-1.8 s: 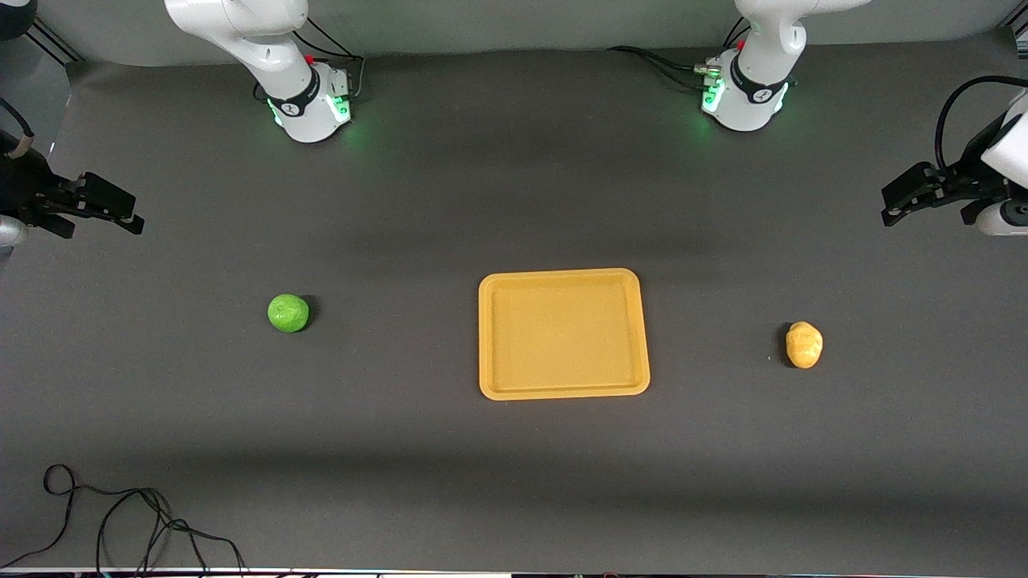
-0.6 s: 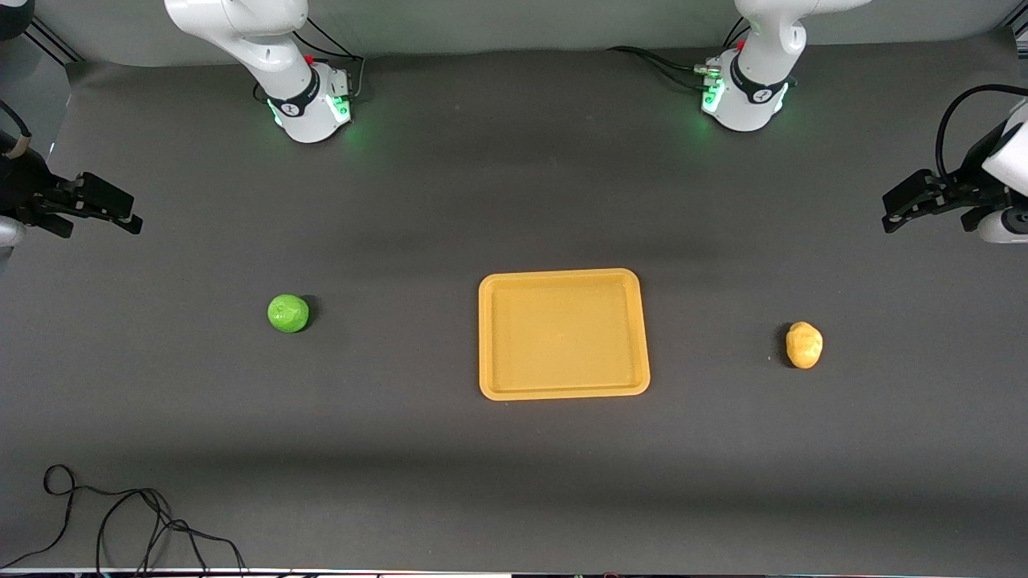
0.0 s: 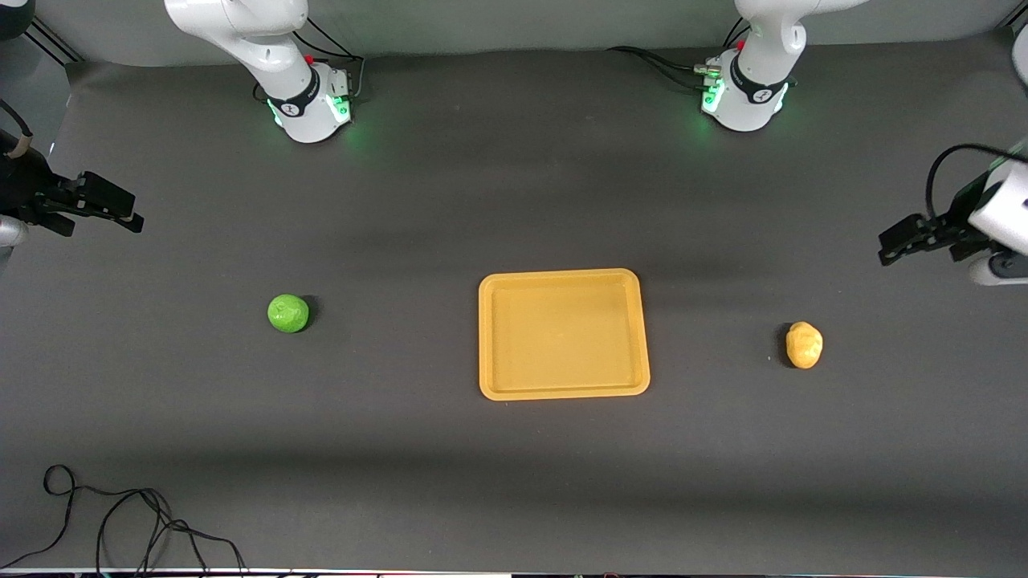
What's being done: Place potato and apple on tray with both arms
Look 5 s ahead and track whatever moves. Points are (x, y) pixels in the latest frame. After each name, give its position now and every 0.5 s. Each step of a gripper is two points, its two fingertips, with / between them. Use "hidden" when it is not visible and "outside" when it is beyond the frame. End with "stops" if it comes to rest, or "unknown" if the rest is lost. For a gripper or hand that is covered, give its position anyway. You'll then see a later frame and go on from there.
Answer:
yellow potato: (803, 344) (803, 344) (803, 343) (800, 342) (797, 340) (790, 334) (781, 326) hidden hidden hidden hidden
robot's left gripper: (885, 259)/(951, 254) (852, 292)/(911, 289) (813, 343)/(864, 341) (784, 353)/(829, 352) (785, 348)/(814, 347) (776, 340)/(808, 341) (734, 327)/(772, 327) (625, 328)/(659, 326) (599, 348)/(628, 345) stops
robot's right gripper: (76, 230)/(139, 227) (91, 231)/(153, 228) (133, 250)/(192, 246) (160, 267)/(216, 263) (191, 280)/(243, 276) (236, 295)/(282, 291) (268, 314)/(308, 310) (269, 315)/(308, 312) (274, 319)/(306, 316) (263, 313)/(300, 311) (277, 315)/(316, 312)

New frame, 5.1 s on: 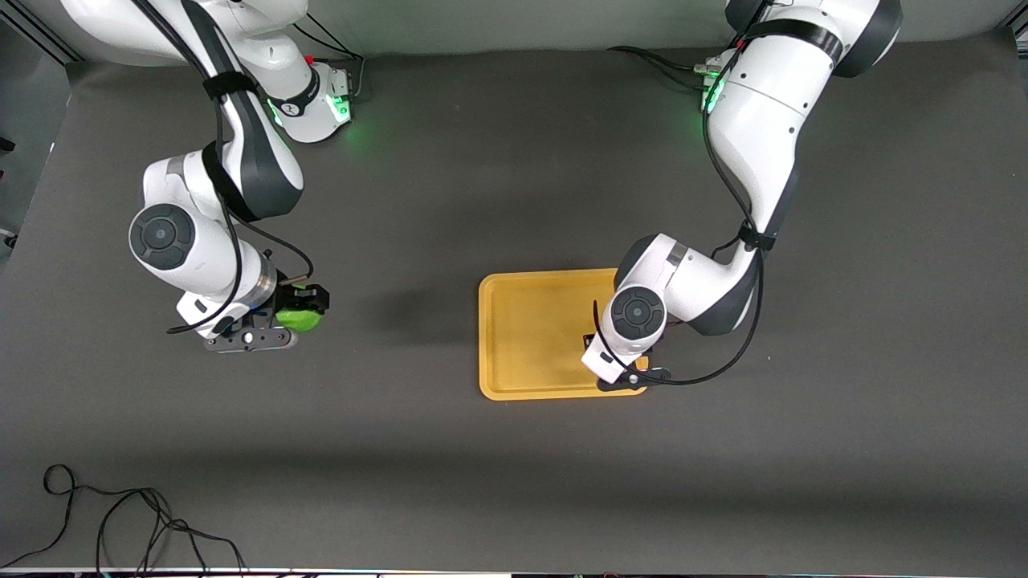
green apple: (299, 310) (336, 302) (380, 309) (443, 303) (515, 308) (541, 323) (548, 330) stops
robot's left gripper: (601, 346)/(638, 340) (597, 351)/(641, 345) (616, 361)/(666, 356) (676, 360)/(733, 354) (774, 340)/(841, 340) (870, 292)/(943, 290) (907, 249)/(980, 248) (899, 248)/(971, 247) stops
robot's right gripper: (281, 311)/(321, 309) (309, 303)/(349, 300) (367, 307)/(407, 307) (414, 303)/(454, 305) (504, 306)/(542, 307) (522, 324)/(557, 324) (526, 329)/(560, 329) (528, 332)/(561, 332) (525, 332)/(564, 333) (502, 343)/(547, 343) (378, 342)/(430, 342)

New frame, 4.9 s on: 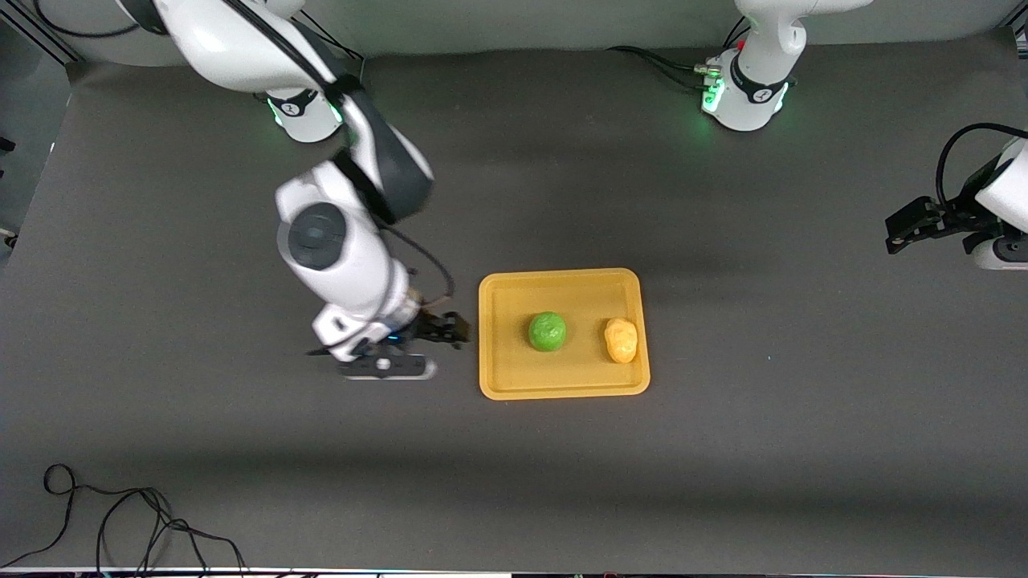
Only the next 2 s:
robot's right gripper: (402, 345)/(453, 344) (267, 308)/(321, 308) (125, 255)/(183, 258) (87, 217)/(148, 217) (93, 218)/(154, 217)

